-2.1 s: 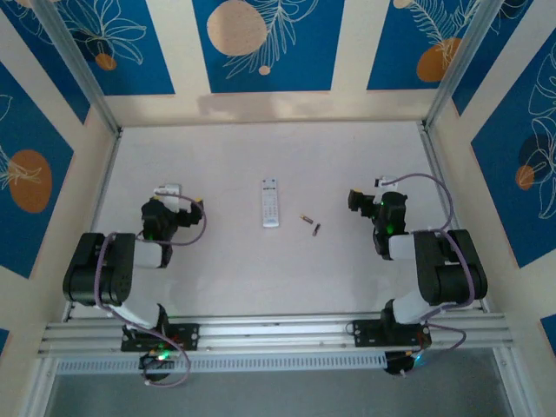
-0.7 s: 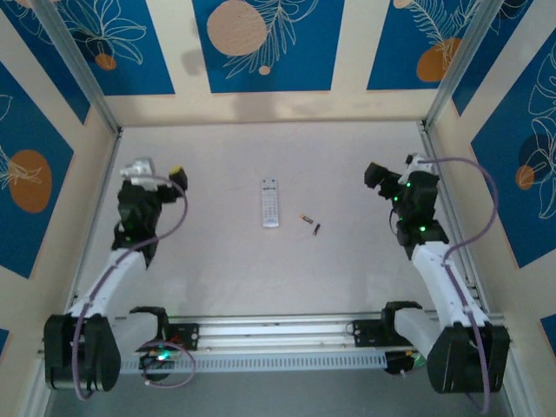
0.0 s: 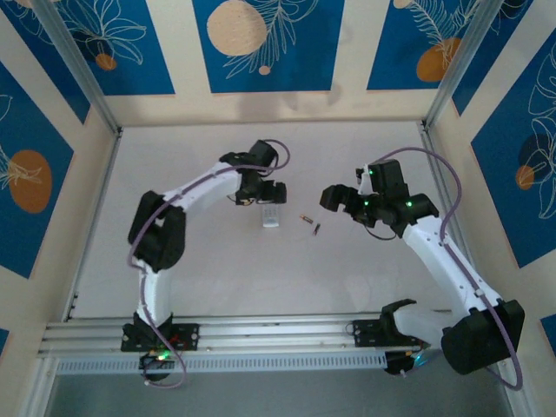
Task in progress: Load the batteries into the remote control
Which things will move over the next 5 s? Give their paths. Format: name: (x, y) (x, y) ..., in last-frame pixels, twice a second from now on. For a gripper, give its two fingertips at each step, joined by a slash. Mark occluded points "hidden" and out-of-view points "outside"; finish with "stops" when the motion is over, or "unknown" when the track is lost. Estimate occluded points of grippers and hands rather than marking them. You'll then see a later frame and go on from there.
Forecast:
white remote control: (270, 202) (270, 202) (272, 191) (289, 115) (297, 113) (304, 110) (295, 134) (276, 155) (270, 161) (263, 159) (266, 164)
white battery cover: hidden hidden hidden hidden hidden hidden (299, 163) (283, 177) (278, 182) (272, 182) (274, 186)
robot's left gripper: (251, 201)/(279, 200) (260, 199)/(279, 201) (267, 198)/(279, 198) (290, 111)/(295, 106) (305, 112)/(306, 104) (308, 112)/(307, 103) (261, 121)/(274, 106) (266, 141)/(275, 134) (276, 145)/(278, 142) (271, 143)/(274, 141) (274, 148)/(277, 148)
robot's right gripper: (324, 201)/(349, 211) (327, 204)/(352, 214) (328, 199)/(352, 212) (314, 159)/(320, 171) (294, 147)/(295, 154) (295, 143)/(296, 148) (286, 170)/(297, 169) (271, 191)/(284, 185) (268, 196)/(283, 188) (293, 172)/(319, 184) (273, 170)/(298, 191)

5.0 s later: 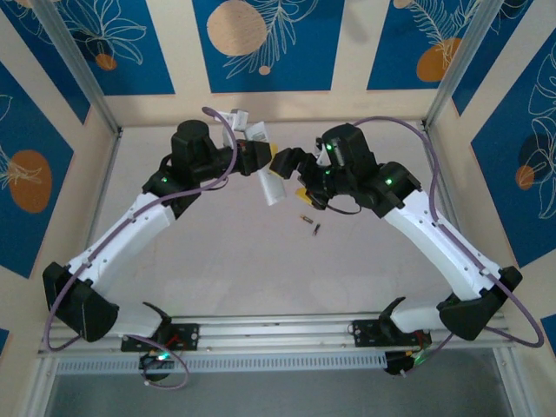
white battery cover: (274, 187) (275, 182) (275, 183) (274, 183) (273, 184) (272, 184) (270, 189) (267, 193) (265, 188) (265, 178) (267, 176)
robot's left gripper: (274, 148)/(277, 148) (274, 142)/(276, 142) (274, 141)/(277, 142) (273, 144)/(276, 144) (270, 144)/(273, 144) (270, 144)/(273, 145) (268, 146)/(272, 147) (268, 155)/(271, 157) (266, 146)/(270, 150) (265, 142)/(270, 146) (265, 139)/(269, 142)
robot's right gripper: (273, 169)/(297, 191) (272, 165)/(291, 184) (272, 165)/(291, 184) (270, 167)/(289, 187) (270, 170)/(287, 187) (269, 170)/(286, 191) (266, 173)/(281, 195) (267, 181)/(280, 201) (284, 203)/(298, 223) (277, 183)/(293, 205) (269, 164)/(284, 190)

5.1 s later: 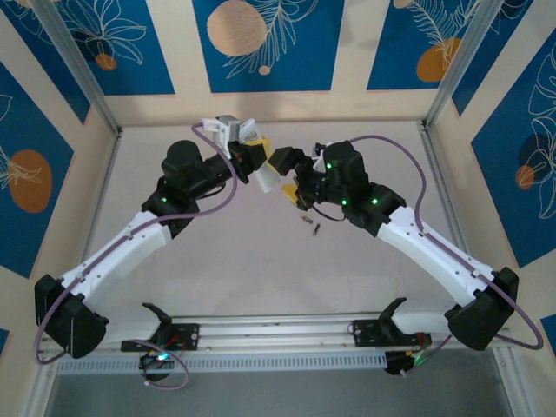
white battery cover: (268, 175) (269, 175) (266, 180) (263, 185) (259, 178) (262, 179) (266, 178) (268, 176) (269, 176) (268, 179) (261, 187)
robot's left gripper: (265, 139)/(269, 142) (266, 137)/(270, 139) (267, 137)/(270, 139) (267, 150)/(271, 153) (261, 144)/(266, 147) (264, 146)/(269, 149) (265, 144)/(270, 146) (267, 141)/(271, 143) (270, 141)/(274, 143) (270, 142)/(273, 144) (265, 153)/(269, 155)
robot's right gripper: (268, 162)/(283, 186) (266, 163)/(279, 184) (266, 164)/(279, 184) (267, 177)/(281, 199) (275, 190)/(287, 210) (272, 177)/(286, 201) (266, 167)/(277, 189) (267, 166)/(276, 186) (268, 167)/(279, 186) (268, 170)/(278, 188) (270, 183)/(281, 201)

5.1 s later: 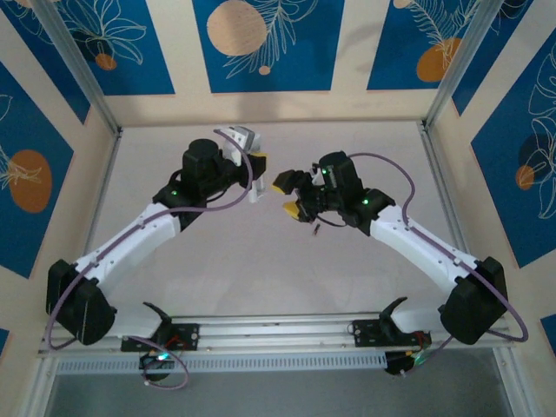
white remote control: (255, 168) (245, 169) (239, 173) (248, 189) (257, 204) (264, 216) stops
white battery cover: (260, 189) (268, 224) (275, 253) stops
black and copper battery: (307, 219) (307, 219) (307, 219) hidden hidden hidden (307, 219) (306, 219) (299, 220) (271, 225) (267, 226)
robot's left gripper: (263, 154)/(267, 156) (254, 166)/(258, 167) (241, 155)/(245, 155) (267, 198)/(270, 198) (259, 202)/(269, 202) (246, 191)/(261, 194) (237, 174)/(254, 179) (237, 179)/(254, 183) (236, 183)/(254, 182) (242, 186)/(258, 181) (242, 193)/(258, 188)
robot's right gripper: (273, 187)/(284, 205) (289, 215)/(303, 233) (298, 208)/(318, 210) (303, 216)/(325, 216) (306, 215)/(328, 215) (308, 215)/(329, 213) (301, 215)/(314, 209) (302, 221)/(309, 217) (299, 212)/(302, 211) (271, 208)/(275, 207) (268, 218)/(274, 217)

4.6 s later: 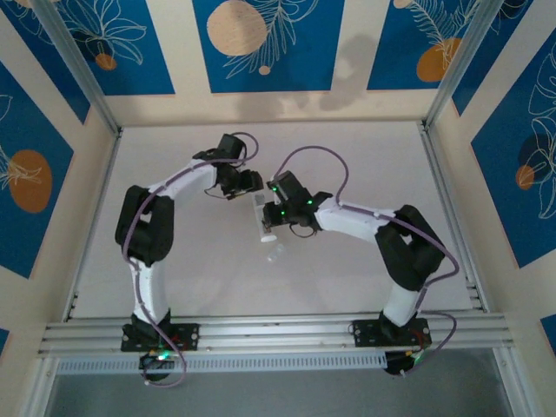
black and copper battery: (266, 226) (267, 226) (267, 227) (267, 228) (267, 228) (267, 228) (267, 219) (289, 225) (292, 233) hidden hidden
robot's left gripper: (244, 194)/(259, 189) (239, 187)/(255, 182) (211, 188)/(228, 181) (203, 190)/(221, 183) (201, 191)/(219, 184) (200, 193)/(218, 187) (200, 195)/(217, 188) (203, 194)/(220, 187) stops
robot's right gripper: (268, 214)/(271, 213) (268, 215)/(274, 214) (262, 220)/(269, 218) (264, 222)/(268, 220) (263, 224)/(267, 222) (264, 226)/(267, 224) (265, 218)/(268, 217) (293, 218)/(297, 217) (290, 233)/(296, 232) (289, 235)/(296, 234) (290, 238)/(295, 238)

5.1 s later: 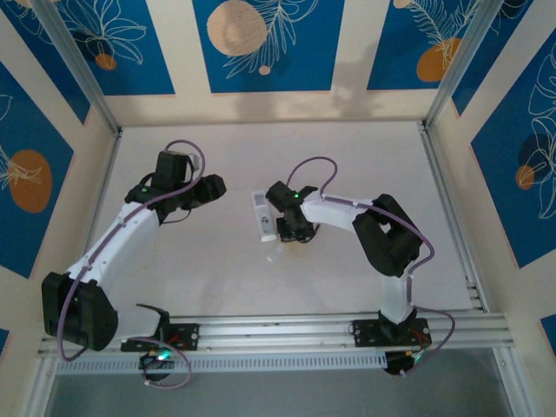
robot's left gripper: (205, 195)/(222, 188) (214, 193)/(232, 185) (220, 190)/(239, 183) (218, 188)/(238, 182) (218, 188)/(237, 182) (218, 189)/(237, 183) (217, 189)/(237, 183) (227, 192)/(247, 187) (248, 196)/(265, 193) (251, 203)/(267, 199) (252, 207)/(268, 205)
robot's right gripper: (290, 238)/(295, 238) (273, 226)/(275, 226) (265, 227)/(268, 227) (267, 232)/(270, 232) (267, 231)/(271, 231) (269, 230)/(273, 229) (269, 223)/(274, 223) (275, 224)/(281, 224) (272, 224)/(277, 220) stops

